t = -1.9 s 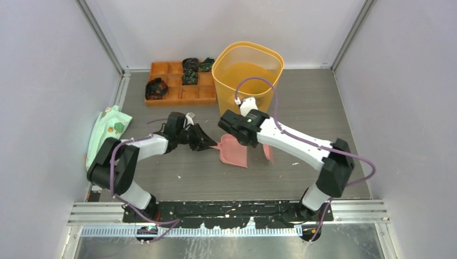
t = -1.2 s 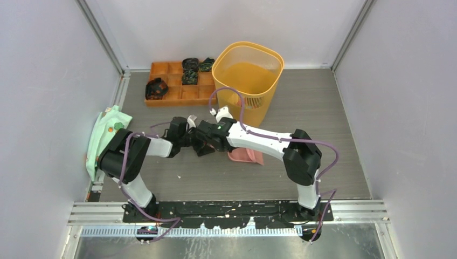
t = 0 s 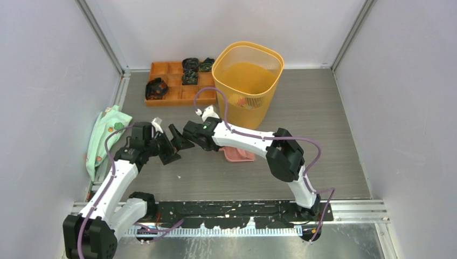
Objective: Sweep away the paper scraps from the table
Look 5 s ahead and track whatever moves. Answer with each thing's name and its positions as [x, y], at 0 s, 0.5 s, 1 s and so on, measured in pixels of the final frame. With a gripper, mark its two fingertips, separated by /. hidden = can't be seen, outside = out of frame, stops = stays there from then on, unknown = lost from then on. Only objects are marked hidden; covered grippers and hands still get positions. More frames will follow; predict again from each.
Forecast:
pink dustpan: [235, 149] [232, 148] [231, 148] [230, 148] [230, 147] [230, 147] [222, 146] [221, 145] stops
pink hand brush: [238, 149] [234, 148] [234, 147] [240, 147] [246, 147] [246, 147] [238, 148] [236, 148] [237, 147] [230, 144] [226, 142]
robot's left gripper: [181, 156]/[193, 145] [181, 158]/[193, 146] [180, 158]/[191, 145] [175, 152]/[188, 141] [182, 149]/[189, 143] [201, 151]/[202, 150] [206, 150]/[206, 150] [208, 149]/[209, 149] [212, 150]/[213, 150] [214, 150]/[214, 150] [213, 153]/[218, 150]
robot's right gripper: [231, 137]/[233, 136] [225, 139]/[230, 136] [208, 144]/[224, 137] [236, 135]/[257, 133] [261, 135]/[261, 135] [256, 148]/[256, 148] [245, 148]/[245, 148] [236, 147]/[236, 147] [229, 145]/[230, 145] [227, 145]/[227, 145] [218, 147]/[220, 146]

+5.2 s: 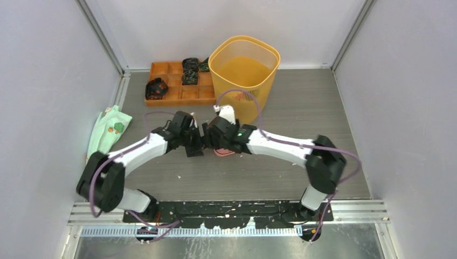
robot's left gripper: [204, 154]/[218, 147] [166, 133]/[187, 127] [148, 136]/[169, 131] [144, 132]/[164, 128] [150, 116]/[170, 114] [155, 115]/[174, 114] [155, 113]/[173, 112] [143, 116]/[160, 112] [142, 121]/[160, 117] [154, 125]/[173, 125] [151, 125]/[170, 123]
robot's right gripper: [218, 142]/[233, 139] [269, 130]/[291, 133] [298, 133]/[319, 141] [304, 129]/[323, 139] [300, 123]/[318, 132] [294, 122]/[314, 128] stops

